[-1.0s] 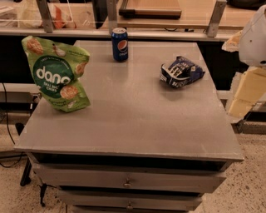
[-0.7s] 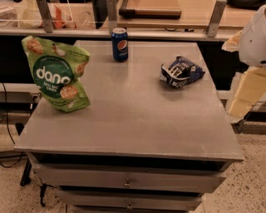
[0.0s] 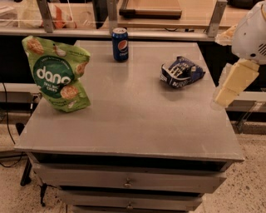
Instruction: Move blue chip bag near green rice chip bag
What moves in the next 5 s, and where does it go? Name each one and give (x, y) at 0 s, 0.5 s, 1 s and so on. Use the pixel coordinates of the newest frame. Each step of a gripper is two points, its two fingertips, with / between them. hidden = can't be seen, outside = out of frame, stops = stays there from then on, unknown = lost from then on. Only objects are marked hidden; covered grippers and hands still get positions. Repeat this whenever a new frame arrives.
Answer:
blue chip bag: (182, 73) (182, 73) (182, 73) (182, 73) (182, 73) (182, 72) (183, 70) (184, 67) (185, 63) (177, 65) (166, 74)
robot gripper: (216, 107)/(217, 40) (195, 99)/(203, 40) (177, 92)/(194, 40) (172, 87)/(190, 42) (170, 85)/(188, 47) (172, 85)/(186, 56) (176, 79)/(186, 59) (181, 72)/(187, 58) (185, 64)/(188, 57) (181, 67)/(183, 59) (172, 75)/(174, 65)

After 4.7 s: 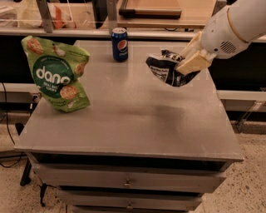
blue chip bag: (172, 69) (162, 76) (149, 81) (135, 83) (118, 86) (105, 89) (97, 94) (89, 99) (90, 106) (92, 111) (92, 111)
robot gripper: (177, 70)/(180, 62) (169, 77)/(171, 67) (156, 81)/(158, 71) (141, 83)/(142, 73) (124, 86)/(126, 76) (110, 90)/(112, 79) (102, 95)/(104, 84) (95, 101)/(96, 89) (95, 115)/(94, 79) (101, 127)/(96, 66) (111, 124)/(102, 62)

